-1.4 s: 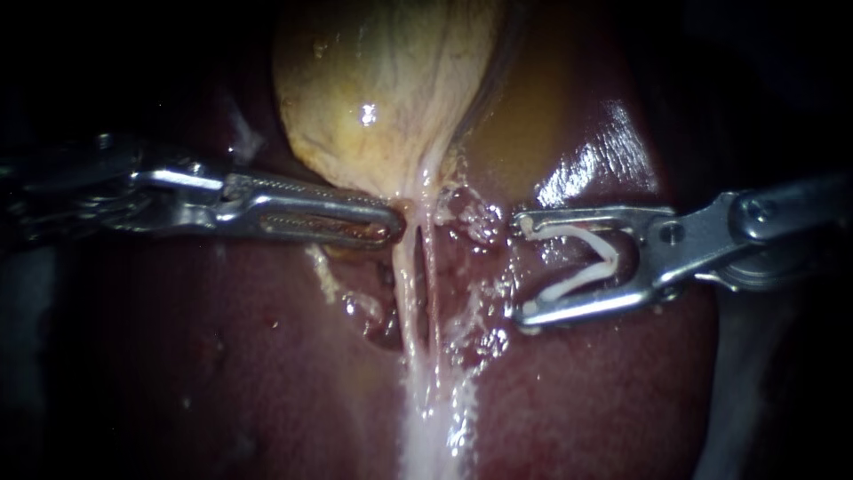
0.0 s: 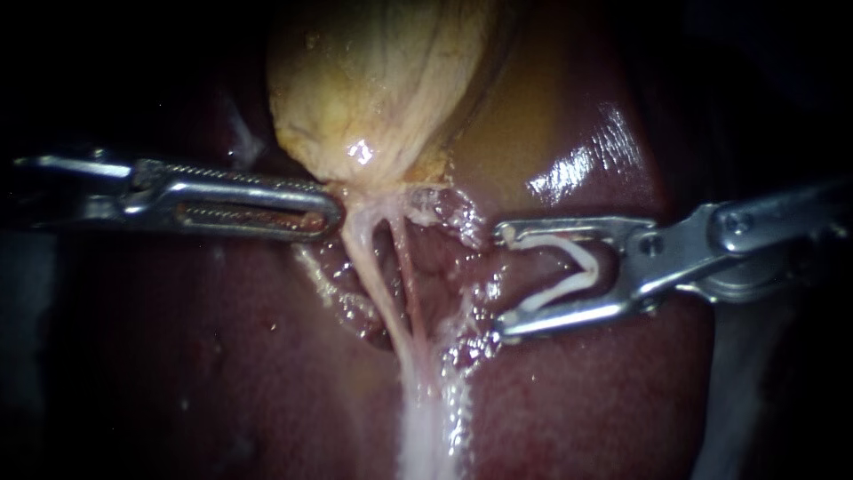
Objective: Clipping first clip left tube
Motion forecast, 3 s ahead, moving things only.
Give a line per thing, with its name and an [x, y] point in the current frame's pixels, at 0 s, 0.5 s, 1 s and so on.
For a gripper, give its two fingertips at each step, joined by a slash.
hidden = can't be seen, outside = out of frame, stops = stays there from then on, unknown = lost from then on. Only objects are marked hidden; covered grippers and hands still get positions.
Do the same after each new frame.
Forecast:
white surgical clip: [554, 276] [500, 304] [446, 331] [399, 356] [385, 372] stops
right gripper (clip applier): [496, 232]/[497, 331] [446, 263]/[445, 357] [396, 294]/[393, 383] [349, 323]/[345, 409] [333, 340]/[333, 420] [328, 380]/[327, 399] [335, 377]/[333, 393]

